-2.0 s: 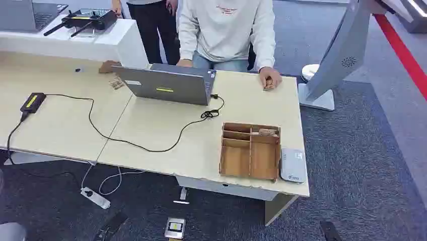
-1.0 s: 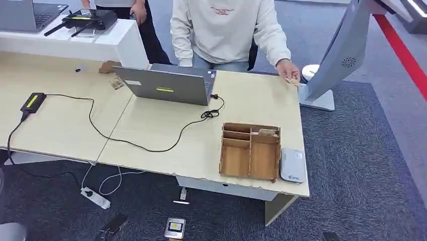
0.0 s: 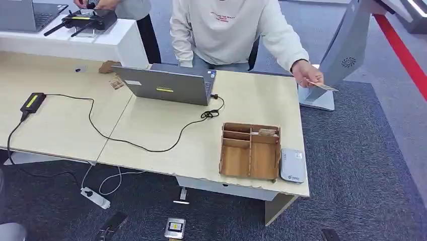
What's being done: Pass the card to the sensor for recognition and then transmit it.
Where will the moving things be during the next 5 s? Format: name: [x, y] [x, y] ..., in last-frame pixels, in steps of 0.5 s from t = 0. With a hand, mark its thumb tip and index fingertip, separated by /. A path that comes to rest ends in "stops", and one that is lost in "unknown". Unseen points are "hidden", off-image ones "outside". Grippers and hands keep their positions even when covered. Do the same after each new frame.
gold patterned card: [323, 86] [326, 82] [335, 83] [339, 93] [342, 99] hidden hidden hidden hidden hidden [303, 51]
right robot hand: [324, 230]/[344, 240] [358, 222]/[387, 240] [360, 173]/[396, 195] [398, 151]/[423, 161] [397, 127]/[414, 117] [359, 100]/[383, 69] [321, 73]/[351, 22] [301, 77]/[328, 25] [294, 88]/[319, 38] [299, 90]/[324, 40] [302, 89]/[328, 38]
left robot hand: [123, 214]/[93, 240] [128, 220]/[100, 240] [122, 216]/[96, 240] [126, 214]/[98, 240] [129, 214]/[101, 240] stops
human hand on the right: [313, 81]/[321, 85] [316, 77]/[326, 81] [325, 80]/[332, 84] [330, 82]/[336, 87] [334, 79]/[343, 85] outside outside outside [306, 148]/[308, 154] [302, 96]/[307, 101] [297, 48]/[306, 50]

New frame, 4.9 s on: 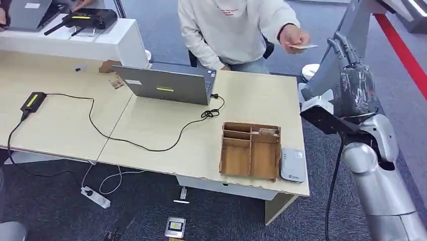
gold patterned card: [304, 47] [299, 67] [295, 72] [291, 68] [288, 63] [289, 65] [304, 81] [314, 104] [324, 128] [337, 150] [339, 153]
right robot hand: [304, 91]/[330, 40] [295, 84]/[319, 31] [293, 78]/[308, 36] [293, 72]/[295, 51] [294, 68]/[287, 63] [295, 70]/[290, 66] [309, 84]/[306, 80] [318, 108]/[315, 104] [328, 131]/[324, 127] [340, 153]/[337, 148] [342, 156]/[340, 150]
human hand on the right: [298, 44]/[306, 47] [294, 63]/[303, 64] [291, 67]/[301, 66] [288, 61]/[298, 57] [280, 57]/[294, 51] [246, 52]/[247, 61] [231, 53]/[230, 58] [233, 55]/[232, 60] [234, 58]/[233, 63] stops

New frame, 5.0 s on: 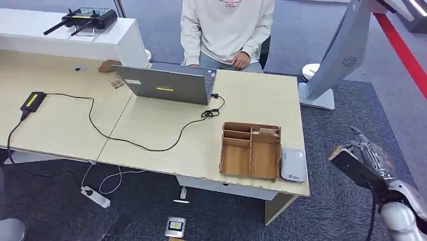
gold patterned card: [339, 153] [332, 146] [313, 140] [301, 141] [301, 147] [304, 149] [304, 150] hidden hidden hidden hidden
right robot hand: [342, 156]/[340, 150] [335, 149]/[333, 143] [316, 142]/[314, 138] [303, 143]/[300, 138] [303, 149]/[300, 143] [305, 151]/[303, 146] [305, 152]/[303, 146] [306, 154]/[304, 149] [308, 157]/[306, 152] [309, 160]/[307, 155] [310, 162]/[308, 157]

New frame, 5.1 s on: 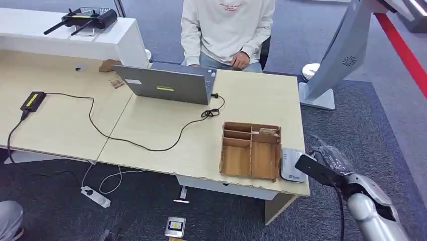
right robot hand: [310, 162]/[308, 158] [308, 163]/[307, 158] [298, 152]/[296, 146] [294, 149]/[292, 143] [292, 150]/[290, 144] [291, 151]/[289, 145] [293, 156]/[291, 150] [295, 162]/[293, 156] [298, 167]/[296, 161] [299, 168]/[297, 163] [307, 156]/[305, 150]
human hand on the right: [234, 60]/[232, 65] [234, 60]/[232, 65] [234, 60]/[232, 65] [234, 60]/[232, 65] [234, 60]/[232, 65] [234, 60]/[232, 65] [233, 60]/[232, 65] [233, 60]/[231, 65] [232, 59]/[231, 64] [252, 52]/[256, 55] [290, 44]/[298, 45]

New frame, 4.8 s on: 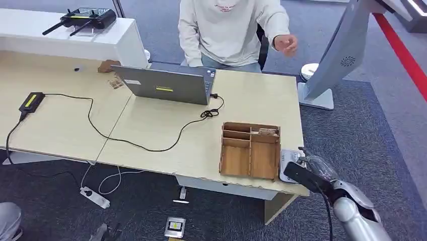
gold patterned card: hidden hidden hidden [332, 70] [313, 50] [289, 65] [265, 80] [256, 86] stops
right robot hand: [300, 168]/[298, 163] [317, 136]/[315, 131] [328, 105]/[325, 100] [334, 75]/[330, 70] [319, 54]/[317, 46] [314, 58]/[323, 34] [308, 62]/[328, 21] [301, 74]/[319, 26] [292, 91]/[299, 42] [284, 108]/[280, 58] [267, 120]/[260, 69]
human hand on the right: [284, 45]/[292, 45] [299, 42]/[306, 44] [309, 63]/[317, 61] [317, 74]/[325, 68] [308, 51]/[314, 45] [285, 52]/[290, 50] [263, 52]/[267, 55] [249, 53]/[251, 57] [239, 54]/[240, 58] [230, 54]/[230, 59] [226, 55]/[225, 60]

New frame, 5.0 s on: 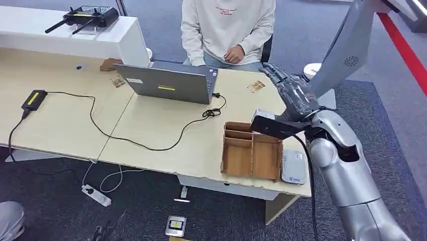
right robot hand: [267, 120]/[260, 69] [247, 138]/[243, 93] [252, 130]/[247, 87] [256, 130]/[252, 87] [262, 132]/[261, 95] [266, 135]/[269, 105] [269, 137]/[276, 110] [274, 138]/[281, 111] [272, 135]/[278, 104] [271, 135]/[277, 103] [272, 137]/[278, 107]
left robot hand: [123, 210]/[92, 240] [123, 206]/[91, 238] [125, 206]/[93, 239] [126, 206]/[94, 239] [127, 208]/[95, 240] stops
human hand on the right: [226, 55]/[225, 60] [225, 56]/[225, 61] [225, 56]/[225, 61] [225, 56]/[225, 61] [234, 58]/[233, 63] [247, 67]/[248, 71] outside outside outside outside outside

